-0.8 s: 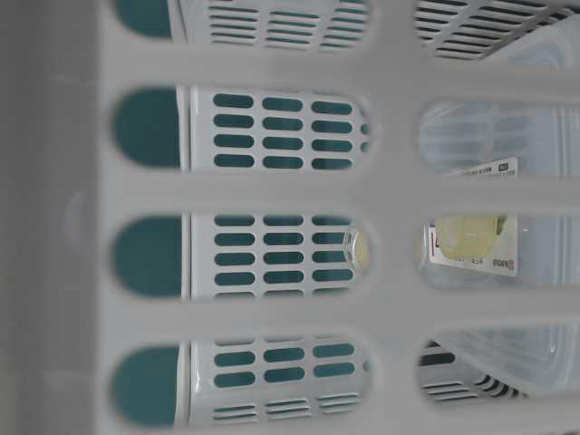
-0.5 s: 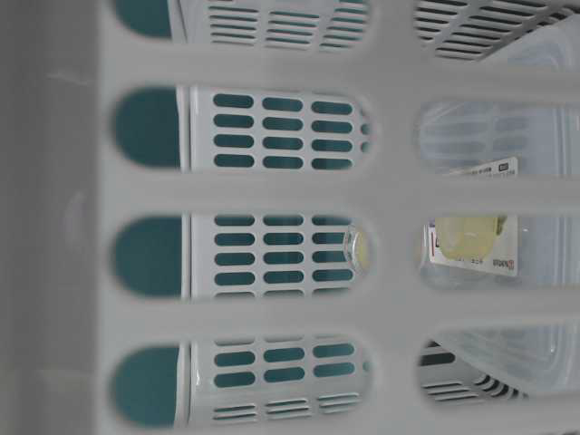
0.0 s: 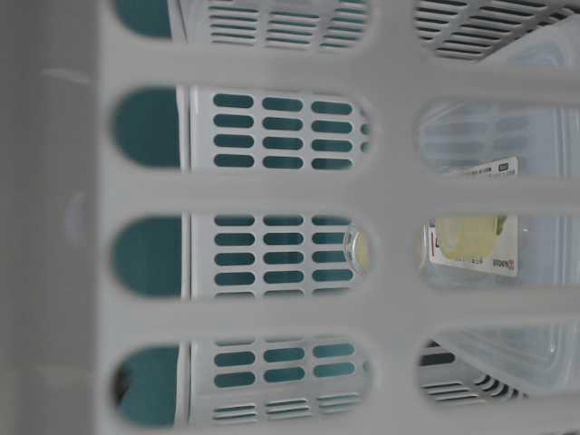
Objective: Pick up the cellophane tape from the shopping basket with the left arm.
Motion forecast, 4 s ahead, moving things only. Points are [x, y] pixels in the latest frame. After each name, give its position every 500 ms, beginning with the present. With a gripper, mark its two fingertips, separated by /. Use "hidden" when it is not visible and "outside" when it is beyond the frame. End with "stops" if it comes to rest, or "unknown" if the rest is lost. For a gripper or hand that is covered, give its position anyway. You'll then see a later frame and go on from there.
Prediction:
yellow cellophane tape dispenser: [465, 218] [465, 218] [465, 218] [465, 218] [466, 218] [415, 216] [284, 211] [150, 220] [131, 225]
black robot gripper: [130, 374]/[120, 364] [189, 297]/[181, 282] [242, 246]/[233, 234] [327, 240]/[308, 229] [436, 235]/[408, 227] [458, 224]/[433, 218] [317, 217]/[302, 210] [172, 231]/[163, 223] [152, 238]/[143, 229]

